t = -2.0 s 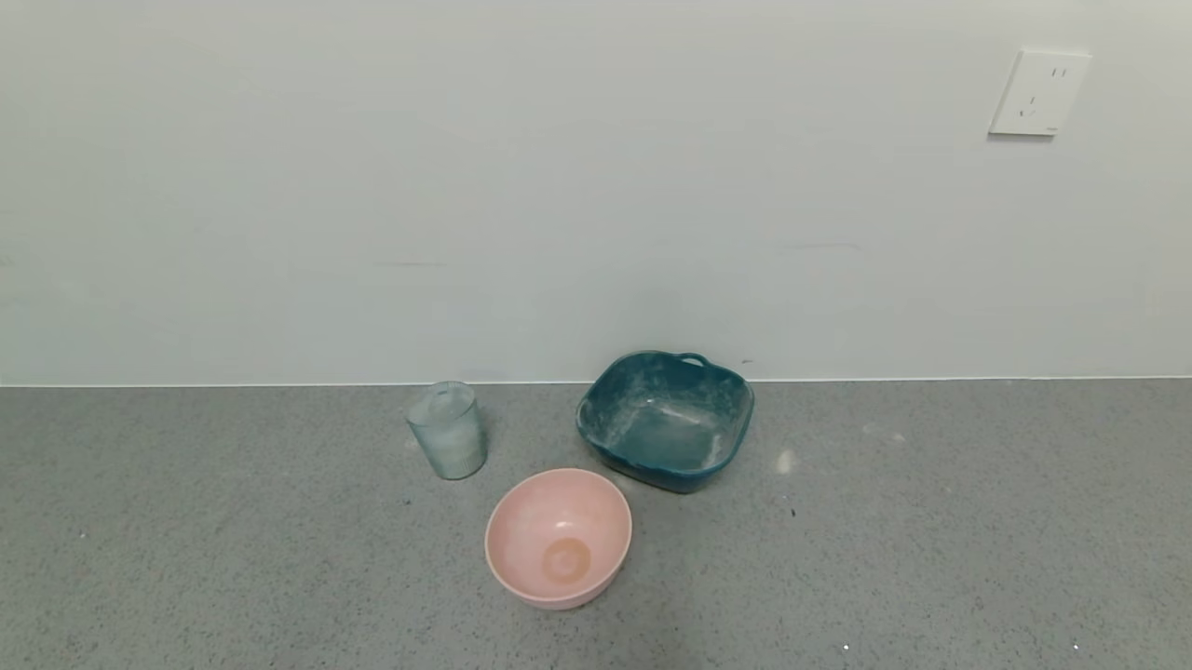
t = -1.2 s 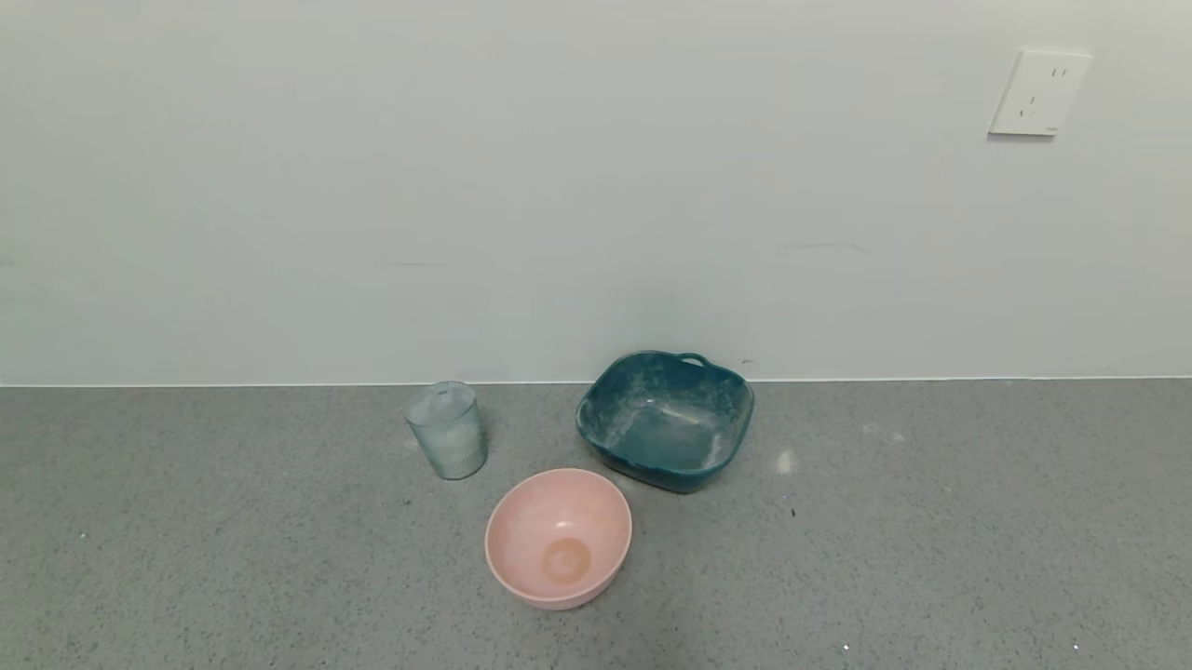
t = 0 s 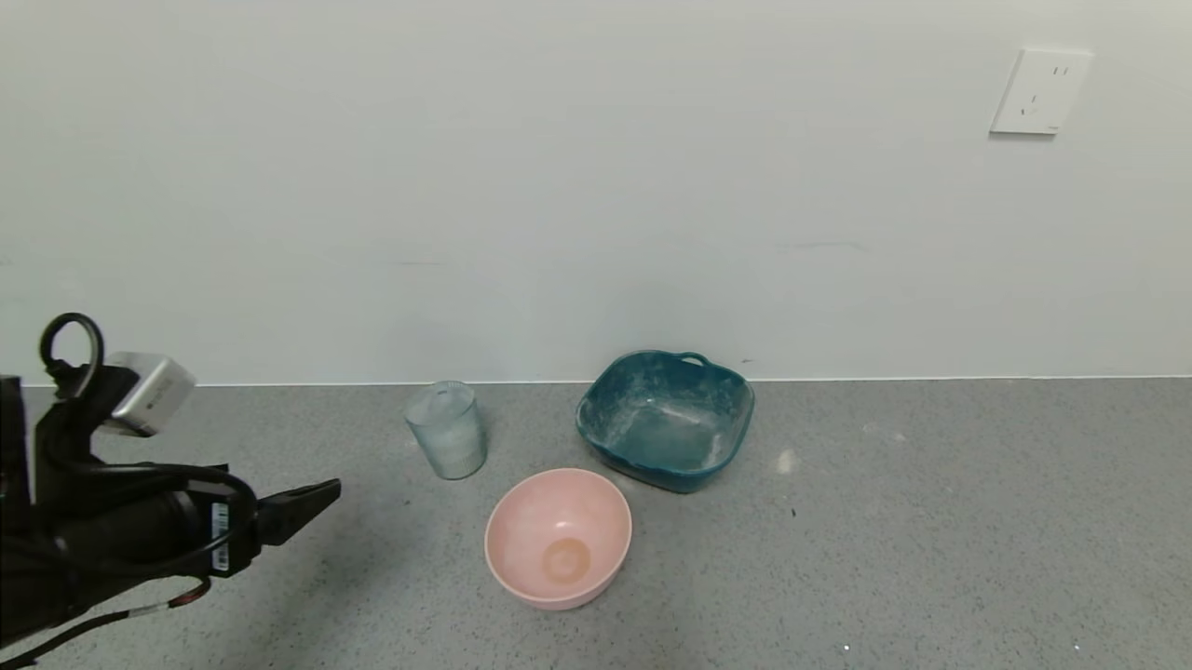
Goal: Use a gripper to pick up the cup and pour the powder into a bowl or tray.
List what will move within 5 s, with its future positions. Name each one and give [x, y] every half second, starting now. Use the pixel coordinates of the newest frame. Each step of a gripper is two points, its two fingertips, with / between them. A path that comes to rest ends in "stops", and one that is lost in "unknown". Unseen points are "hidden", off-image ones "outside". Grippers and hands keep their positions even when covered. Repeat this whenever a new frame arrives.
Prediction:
robot's left gripper: [229, 470]/[337, 482] [335, 478]/[420, 493] [371, 472]/[449, 485] [386, 460]/[461, 469] [400, 445]/[472, 451] [403, 440]/[475, 442] [404, 432]/[476, 433] [411, 427]/[481, 427] [414, 426]/[483, 425] stops

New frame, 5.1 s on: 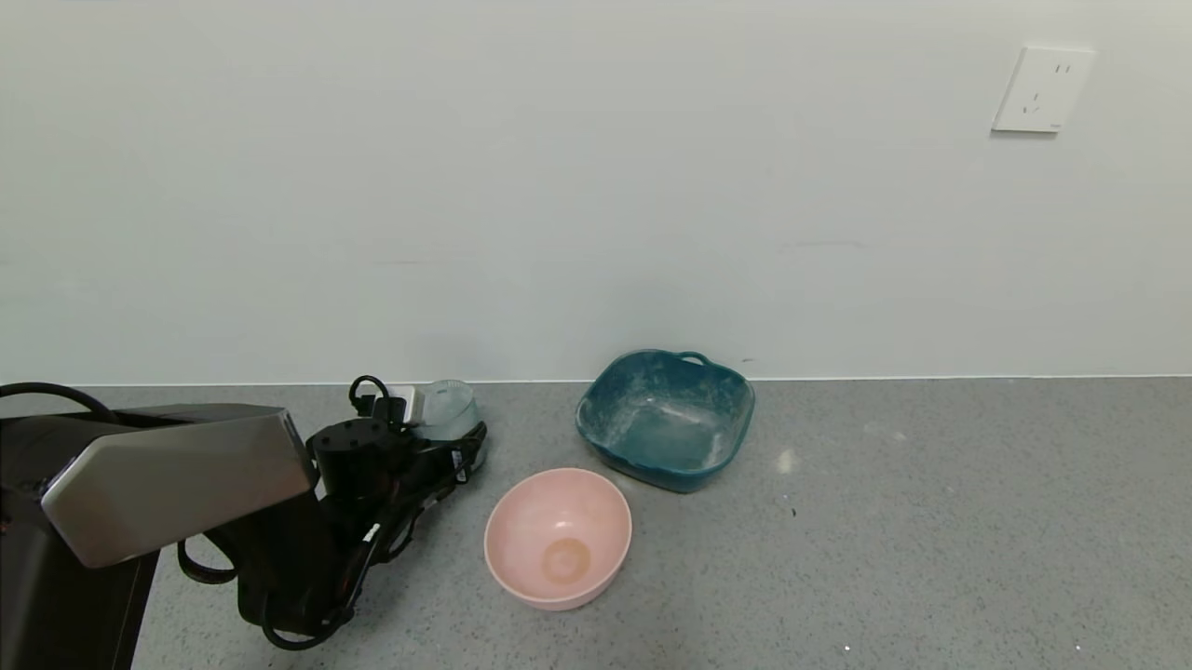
translucent cup of powder: [447, 430] [447, 429] [445, 405] [444, 372] [447, 347] [457, 365] [475, 395] [482, 418] [485, 432] [487, 441] [489, 451]
robot's left gripper: [423, 426]/[475, 425] [423, 426]/[475, 425] [416, 414]/[470, 414] [415, 364]/[474, 374] [416, 338]/[476, 365] [415, 347]/[471, 391] [440, 363]/[487, 418] [449, 385]/[483, 447] [460, 397]/[476, 464] [471, 405]/[475, 472] [483, 410]/[477, 477]

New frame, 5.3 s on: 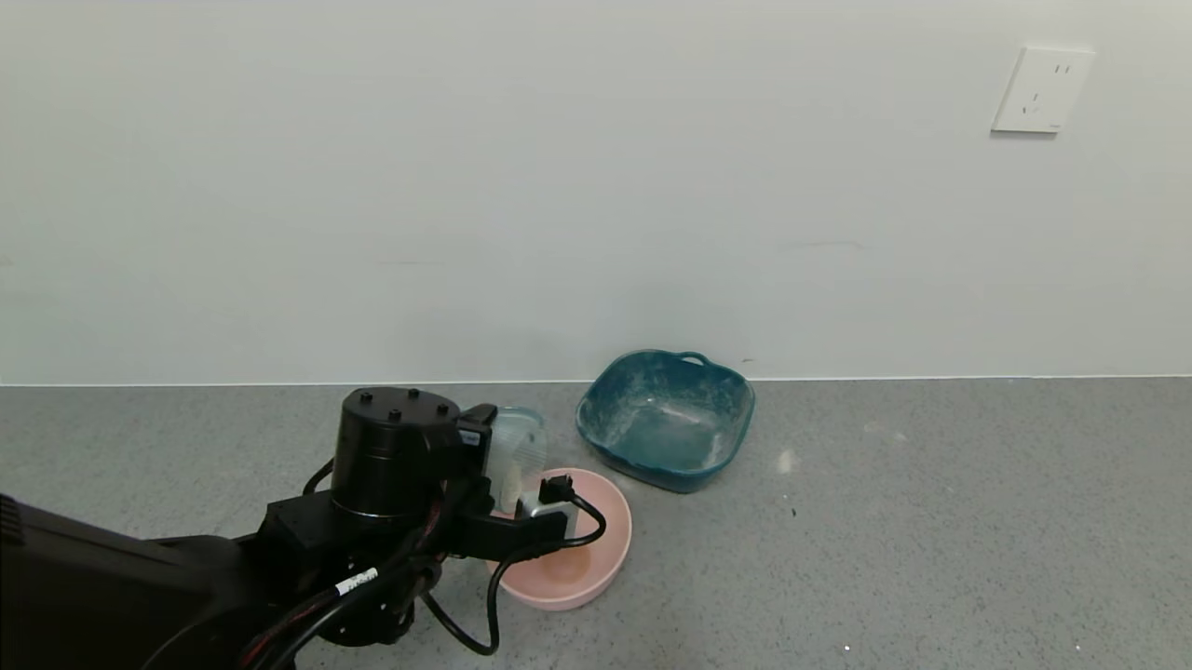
translucent cup of powder: [490, 456] [490, 462] [491, 466] [493, 467] [492, 468] [492, 469] [493, 470] [494, 471] [503, 472] [515, 465] [509, 446]
robot's left gripper: [481, 412]/[471, 479] [484, 421]/[468, 487] [485, 425]/[464, 491] [486, 426]/[465, 491] [486, 427]/[465, 493] [485, 427]/[464, 492] [486, 428]/[464, 493] [488, 429]/[464, 495] [496, 433]/[478, 499] [504, 425]/[500, 495] [500, 388]/[524, 456]

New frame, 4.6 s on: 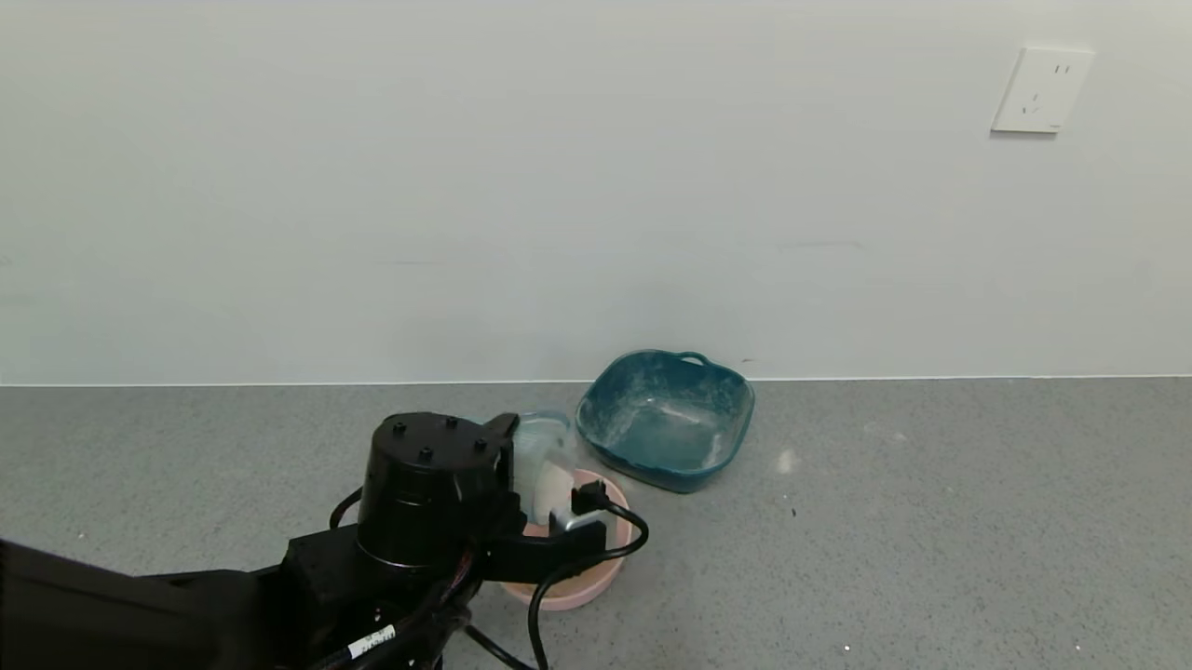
translucent cup of powder: [518, 463] [507, 442] [497, 421] [485, 402] [469, 395] [454, 388] [458, 391] [470, 399] [476, 410] [477, 417] [478, 423]
robot's left gripper: [504, 421]/[506, 491] [499, 384]/[526, 452] [480, 382]/[520, 442] [448, 376]/[508, 418] [428, 368]/[493, 396] [411, 378]/[472, 395] [424, 390]/[481, 399] [440, 397]/[494, 401] [446, 408]/[499, 410] [448, 412]/[500, 415] [451, 418]/[502, 421]

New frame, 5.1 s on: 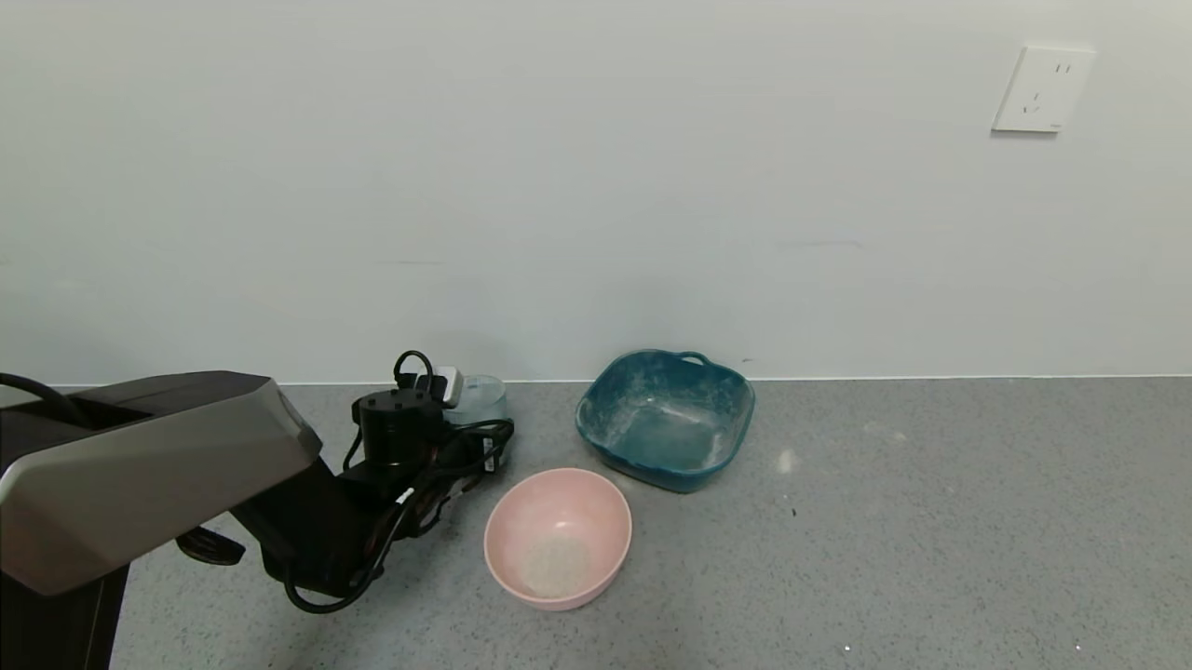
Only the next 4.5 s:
robot's left gripper: [450, 419]/[502, 421] [450, 420]/[502, 422] [445, 421]/[507, 424] [436, 421]/[504, 425] [407, 398]/[485, 404] [319, 363]/[421, 373] [93, 401]/[238, 425] outside outside outside

